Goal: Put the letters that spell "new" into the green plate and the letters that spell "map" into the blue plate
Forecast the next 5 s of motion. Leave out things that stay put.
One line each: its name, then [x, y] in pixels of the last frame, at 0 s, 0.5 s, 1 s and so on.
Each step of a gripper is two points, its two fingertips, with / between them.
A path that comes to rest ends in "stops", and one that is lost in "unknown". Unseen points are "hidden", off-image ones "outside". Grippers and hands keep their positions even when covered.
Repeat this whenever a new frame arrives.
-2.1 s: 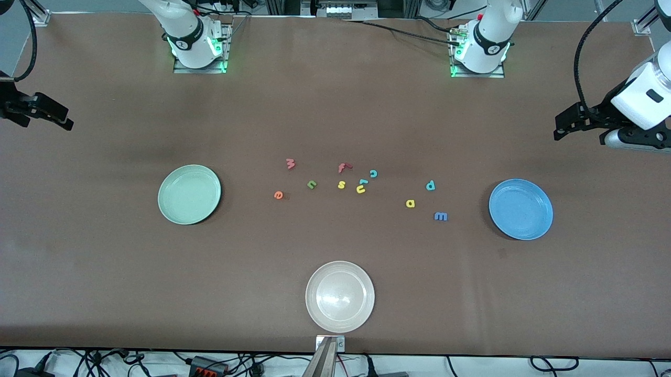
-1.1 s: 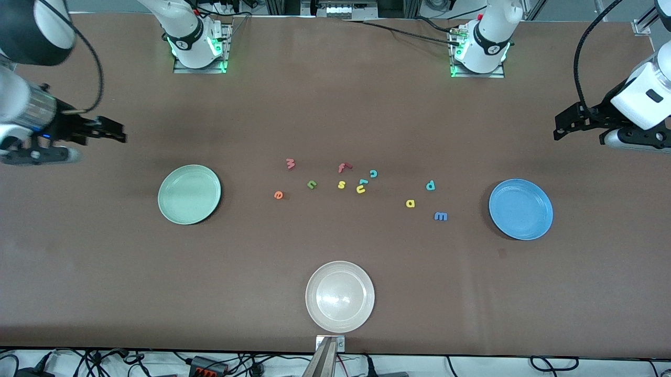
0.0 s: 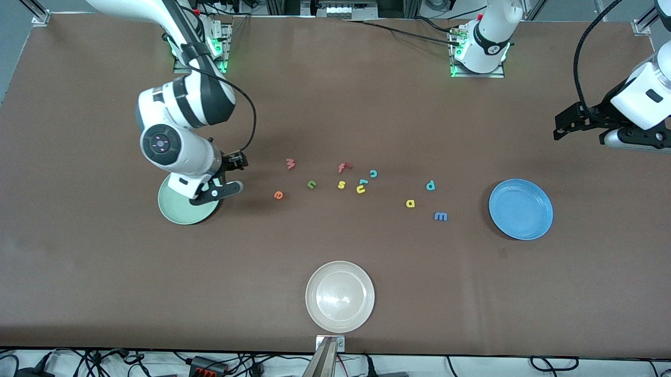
robot's left gripper: [556, 137]/[598, 141] [556, 137]/[598, 141] [556, 137]/[598, 141] [537, 132]/[577, 138] [484, 155]/[516, 171] [457, 173]/[476, 199] [450, 192]/[461, 220] [445, 202]/[448, 226] [442, 208]/[443, 226] [440, 213]/[441, 220] [451, 212]/[452, 220]
robot's right gripper: [218, 175]/[241, 167] [240, 178]/[260, 176] [252, 186]/[270, 189] [264, 190]/[281, 194] [268, 191]/[285, 196] [273, 191]/[288, 196] [273, 193]/[286, 197] [272, 194]/[285, 198] [272, 194]/[280, 197] [216, 189]/[224, 190] [184, 187]/[192, 188]

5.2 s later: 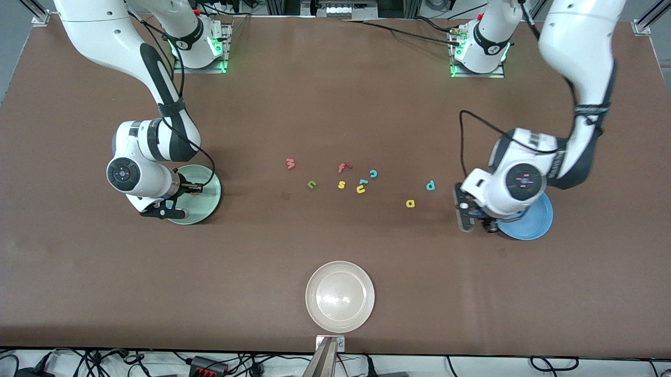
robot's left gripper: [477, 210]/[479, 218] [527, 203]/[533, 210] [514, 200]/[520, 206] [503, 194]/[524, 213] [452, 187]/[480, 196] [423, 183]/[451, 182] [418, 183]/[438, 183] [425, 186]/[440, 187] [427, 187]/[436, 188] [438, 188]/[447, 189] [500, 202]/[509, 204]
robot's right gripper: [187, 189]/[196, 190] [207, 190]/[235, 187] [267, 182]/[293, 169] [294, 187]/[310, 174] [303, 186]/[317, 173] [305, 187]/[318, 175] [309, 187]/[317, 179] [300, 195]/[305, 190] [221, 200]/[228, 197] [198, 178]/[206, 176] [199, 186]/[208, 184]

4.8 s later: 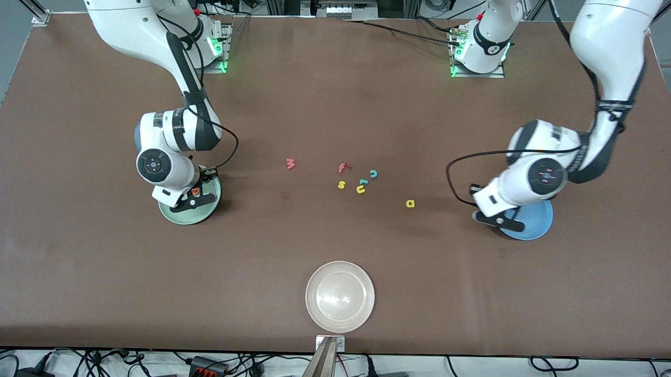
robot's left gripper: [477, 197]/[486, 200] [501, 203]/[510, 206] [479, 201]/[502, 212] [431, 195]/[458, 208] [399, 199]/[427, 204] [404, 206]/[429, 209] [403, 202]/[420, 204] [406, 203]/[415, 204] [422, 203]/[431, 204] [502, 212]/[511, 213] [532, 213]/[540, 215]
robot's right gripper: [199, 182]/[206, 180] [195, 191]/[214, 186] [252, 175]/[278, 165] [277, 169]/[299, 161] [285, 165]/[301, 159] [285, 165]/[299, 160] [283, 168]/[291, 166] [207, 181]/[215, 181] [178, 181]/[186, 181] [168, 189]/[176, 189] [161, 194]/[183, 193]

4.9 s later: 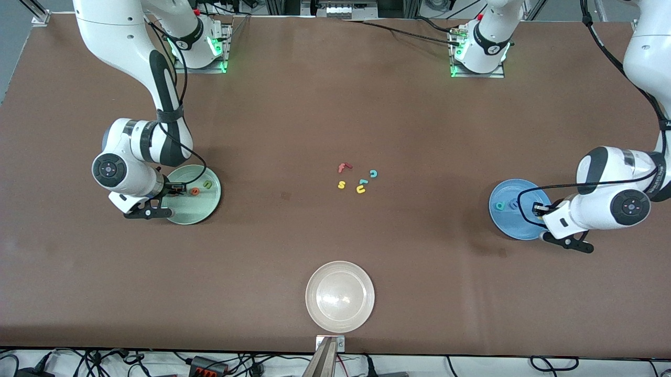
robot's left gripper: [537, 213]/[546, 216] [524, 212]/[540, 217] [523, 208]/[554, 217] [545, 186]/[581, 196] [563, 166]/[604, 173] [573, 149]/[616, 150] [562, 145]/[605, 147] [562, 146]/[605, 151] [563, 142]/[606, 146] stops
robot's right gripper: [164, 193]/[181, 193] [150, 186]/[180, 186] [138, 187]/[170, 189] [116, 188]/[150, 191] [18, 154]/[59, 158] [12, 140]/[54, 144] [25, 134]/[65, 138] [25, 134]/[66, 137] [19, 132]/[60, 135] stops

